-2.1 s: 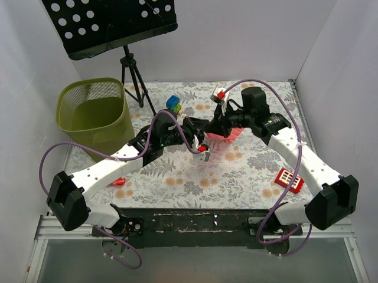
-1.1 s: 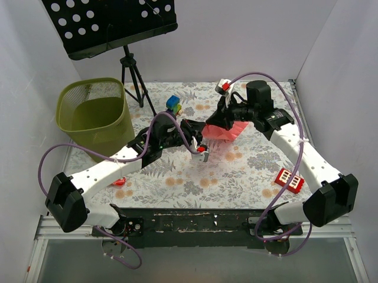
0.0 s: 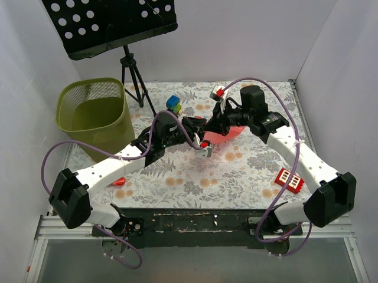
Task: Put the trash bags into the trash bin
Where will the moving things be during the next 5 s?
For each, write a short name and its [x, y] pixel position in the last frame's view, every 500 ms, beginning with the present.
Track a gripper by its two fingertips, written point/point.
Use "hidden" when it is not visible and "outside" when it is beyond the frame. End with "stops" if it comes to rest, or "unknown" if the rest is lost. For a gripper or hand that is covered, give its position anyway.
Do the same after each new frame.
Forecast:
red plastic trash bag: [223, 132] [224, 132] [224, 133] [224, 133] [225, 129] [226, 125] [225, 125] stops
robot's right gripper: [203, 128]/[203, 128] [206, 122]/[206, 122] [204, 128]/[204, 128] [204, 124]/[204, 124] [204, 129]/[204, 129] [204, 114]/[204, 114] [204, 126]/[204, 126] [201, 131]/[201, 131] [199, 117]/[199, 117] [204, 120]/[204, 120] [206, 127]/[206, 127]

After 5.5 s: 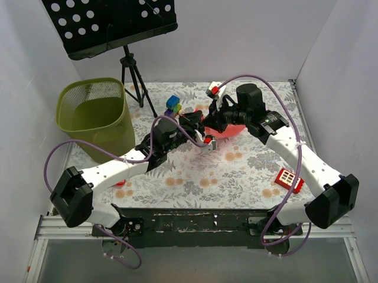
robot's right gripper: [201, 123]/[201, 123] [201, 118]/[201, 118] [205, 122]/[205, 122] [202, 122]/[202, 122] [205, 119]/[205, 119] [204, 115]/[204, 115] [204, 117]/[204, 117] [222, 115]/[226, 106] [206, 118]/[208, 112] [204, 125]/[206, 119] [206, 121]/[207, 115]

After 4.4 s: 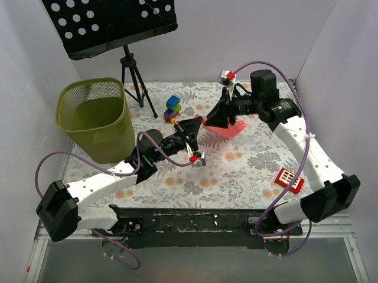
red plastic trash bag: [226, 127] [225, 129] [225, 131] [225, 130] [224, 130] [224, 129] [224, 129] [224, 129] [223, 128] [219, 132] [218, 133]
robot's left gripper: [202, 118]/[203, 119] [202, 119]/[202, 120] [203, 121]/[203, 122] [203, 120]/[203, 121] [194, 105]/[197, 113] [187, 113]/[194, 123] [199, 117]/[207, 128] [209, 120]/[210, 122] [206, 119]/[207, 120] [201, 119]/[202, 120] [202, 120]/[203, 122]
robot's right gripper: [204, 123]/[206, 117] [206, 121]/[207, 116] [207, 123]/[207, 115] [203, 125]/[203, 121] [205, 121]/[205, 121] [208, 118]/[208, 118] [208, 116]/[208, 116] [208, 117]/[208, 117] [209, 117]/[209, 117] [211, 118]/[213, 114] [202, 117]/[203, 115]

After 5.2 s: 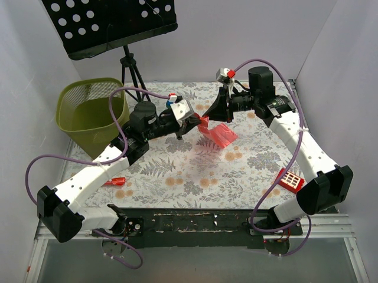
robot's left gripper: [202, 120]/[203, 121] [197, 120]/[197, 121] [198, 122]/[199, 123] [197, 120]/[198, 121] [192, 117]/[193, 118] [188, 121]/[189, 123] [189, 123]/[189, 124] [189, 123]/[190, 125] [191, 124]/[191, 125] [191, 122]/[192, 123] [188, 106]/[193, 112]
robot's right gripper: [202, 117]/[202, 117] [205, 117]/[205, 116] [198, 123]/[198, 119] [198, 120]/[198, 120] [208, 114]/[208, 114] [215, 111]/[215, 111] [223, 105]/[223, 105] [225, 104]/[231, 95] [216, 119]/[219, 104] [207, 125]/[208, 115] [209, 116]/[209, 116]

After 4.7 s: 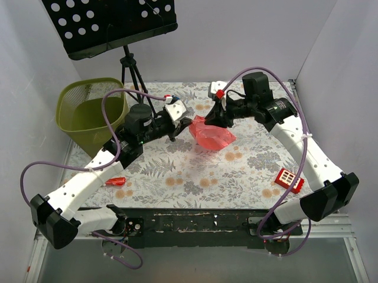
red plastic trash bag: [211, 134] [213, 130] [217, 126] [217, 124] [217, 125] [215, 126] [213, 122] [211, 119] [209, 124] stops
robot's left gripper: [192, 120]/[192, 122] [175, 88]/[191, 102] [205, 105]/[207, 109] [209, 101]/[217, 114] [213, 98]/[219, 107] [206, 101]/[207, 102] [199, 98]/[200, 100] [197, 98]/[198, 99] [191, 109]/[192, 110] [189, 113]/[190, 115] [190, 112]/[191, 114]
robot's right gripper: [204, 122]/[205, 119] [216, 109]/[216, 109] [215, 98]/[215, 98] [216, 94]/[216, 94] [213, 98]/[213, 98] [218, 101]/[223, 99] [220, 110]/[225, 106] [224, 102]/[228, 99] [225, 108]/[228, 107] [221, 116]/[222, 115] [218, 118]/[219, 116]

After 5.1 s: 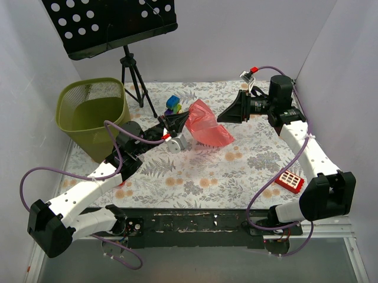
robot's right gripper: [217, 118]/[218, 116] [217, 119]/[218, 117] [219, 120]/[219, 117] [217, 121]/[217, 118] [216, 122]/[216, 119] [213, 125]/[213, 122] [211, 125]/[211, 123] [208, 125]/[208, 124] [207, 125]/[207, 125] [206, 126]/[207, 125] [204, 121]/[204, 121]

